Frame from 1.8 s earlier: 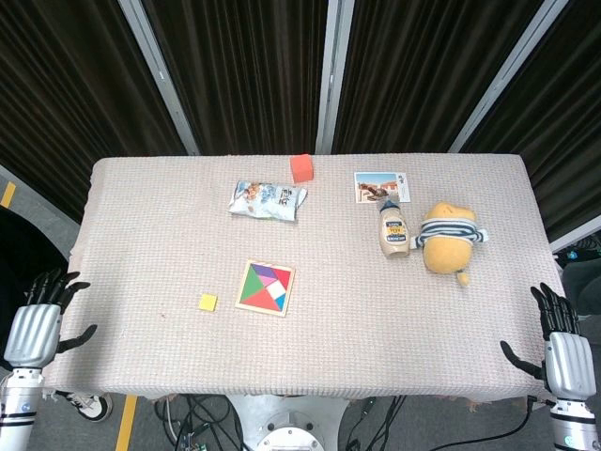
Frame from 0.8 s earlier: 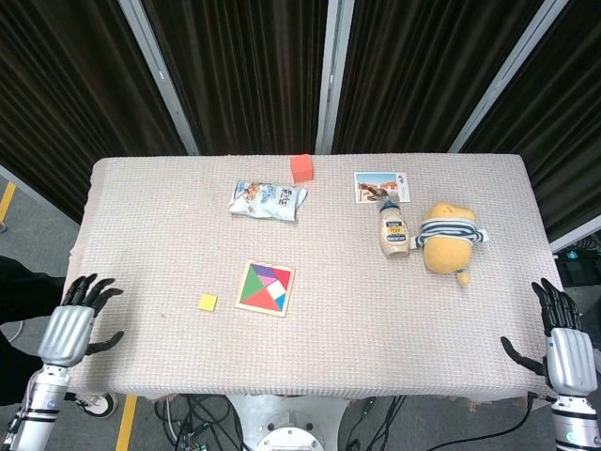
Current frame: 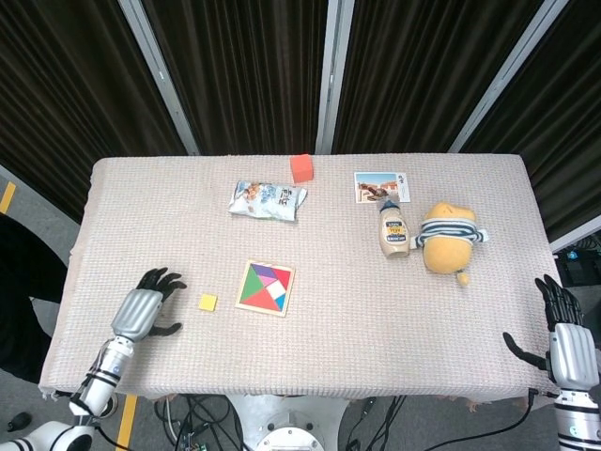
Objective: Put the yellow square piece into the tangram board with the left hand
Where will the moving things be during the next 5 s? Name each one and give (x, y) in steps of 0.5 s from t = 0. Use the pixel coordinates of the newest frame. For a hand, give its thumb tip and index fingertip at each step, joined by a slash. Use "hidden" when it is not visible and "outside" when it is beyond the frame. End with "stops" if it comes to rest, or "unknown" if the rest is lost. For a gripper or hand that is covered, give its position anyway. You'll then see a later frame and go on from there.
yellow square piece: (208, 303) (208, 303) (208, 303) (208, 303) (208, 303) (207, 303) (209, 303) (226, 296) (252, 291) (269, 290) (275, 288)
left robot hand: (181, 325)/(186, 287) (194, 320)/(201, 283) (200, 318)/(207, 284) (204, 316)/(210, 287) (205, 314)/(210, 291) (205, 313)/(209, 294) (207, 312)/(211, 294) (223, 305)/(227, 287) (248, 300)/(256, 282) (263, 298)/(275, 281) (268, 295)/(283, 280)

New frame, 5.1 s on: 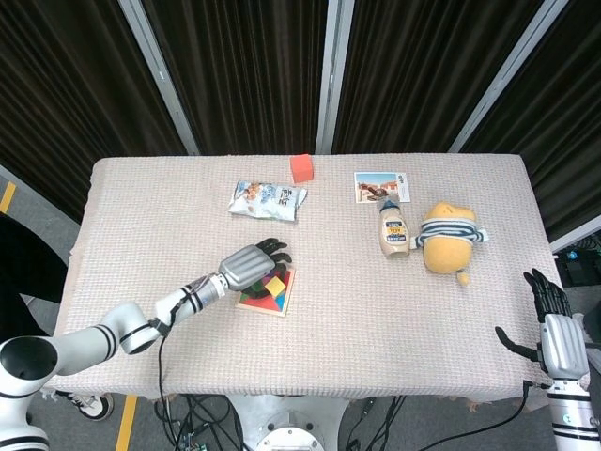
left robot hand: (268, 293)/(283, 278) (267, 296)/(284, 281) (266, 292)/(284, 277) (264, 292)/(282, 277) (262, 295)/(281, 280) (262, 294)/(285, 275) (254, 280)/(280, 256) (260, 279)/(285, 252) (265, 281)/(289, 254) stops

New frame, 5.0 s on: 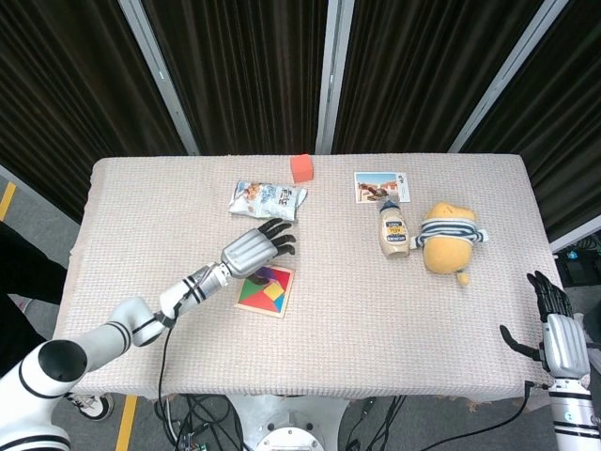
left robot hand: (269, 281)/(293, 254) (262, 293)/(287, 263) (259, 298)/(284, 266) (262, 294)/(285, 262) (265, 293)/(288, 261) (267, 292)/(289, 260) (231, 282)/(252, 247) (250, 281)/(268, 246) (266, 284)/(284, 249) (273, 287)/(291, 253) (273, 290)/(291, 257)

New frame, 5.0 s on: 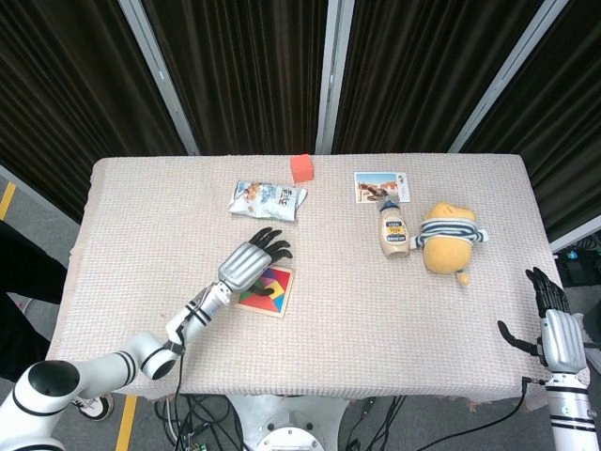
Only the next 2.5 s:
left robot hand: (273, 290)/(291, 257) (264, 288)/(284, 254) (266, 295)/(285, 261) (269, 294)/(291, 260) (260, 288)/(280, 252) (240, 277)/(256, 239)

